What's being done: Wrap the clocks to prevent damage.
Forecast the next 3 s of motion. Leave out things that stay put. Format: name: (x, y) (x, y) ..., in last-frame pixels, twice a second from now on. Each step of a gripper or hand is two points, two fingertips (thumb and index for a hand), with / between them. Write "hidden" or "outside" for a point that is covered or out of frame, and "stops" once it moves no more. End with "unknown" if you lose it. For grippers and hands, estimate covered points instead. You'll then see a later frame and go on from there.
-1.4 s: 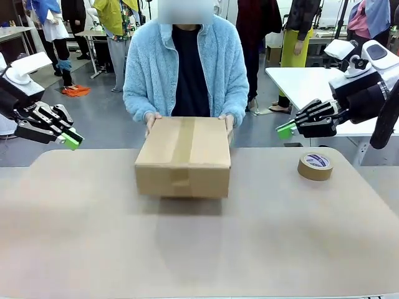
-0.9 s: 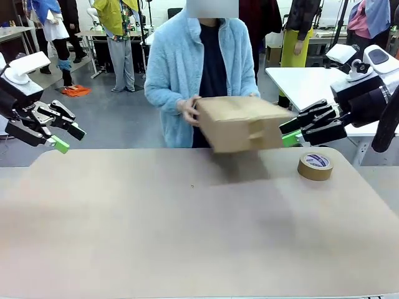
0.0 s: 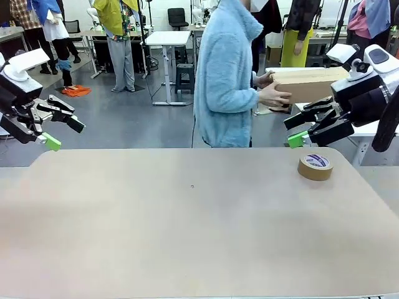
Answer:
taped cardboard box: (312, 87) (324, 88) (332, 93) (337, 99) stops
hand on the left: (278, 83)/(291, 95) (301, 87)/(312, 99) outside outside (323, 105)/(333, 116) stops
hand on the right: (273, 72)/(279, 77) outside outside outside (310, 86)/(314, 91) stops
robot's left gripper: (60, 148)/(83, 131) (60, 144)/(83, 127) (52, 112)/(67, 100) (54, 117)/(68, 107) (55, 120)/(70, 111) stops
robot's right gripper: (286, 127)/(289, 143) (288, 121)/(290, 136) (303, 93)/(302, 102) (302, 102)/(305, 109) stops

